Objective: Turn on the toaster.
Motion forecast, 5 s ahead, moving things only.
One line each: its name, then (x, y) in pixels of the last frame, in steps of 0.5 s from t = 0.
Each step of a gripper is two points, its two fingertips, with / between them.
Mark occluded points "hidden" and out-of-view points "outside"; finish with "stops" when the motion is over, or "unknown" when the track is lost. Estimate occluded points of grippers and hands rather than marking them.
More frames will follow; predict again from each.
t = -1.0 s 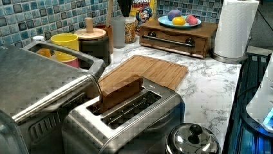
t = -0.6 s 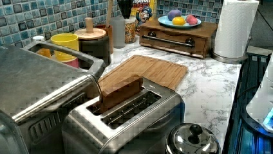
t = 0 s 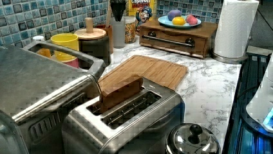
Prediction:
brown bread slice: (122, 96) (122, 96) (122, 96) (122, 96) (122, 96) (122, 96) (122, 96) (122, 96) (122, 97) (122, 100) (122, 103)
black robot gripper: (118, 21)/(120, 21) (126, 39)/(128, 39) (144, 57)/(146, 56) (146, 56)/(148, 55) (146, 56)/(147, 55) (150, 60)/(152, 59) (169, 67)/(171, 66) (177, 80)/(179, 78) (176, 86)/(177, 84) (173, 91)/(175, 90) (170, 97)/(172, 95)

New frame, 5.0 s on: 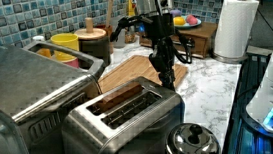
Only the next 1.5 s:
brown bread slice: (122, 103) (120, 108) stops
black robot gripper: (170, 97)/(172, 95) (168, 103)/(170, 101) (165, 101)/(167, 100) (165, 101)/(167, 100)

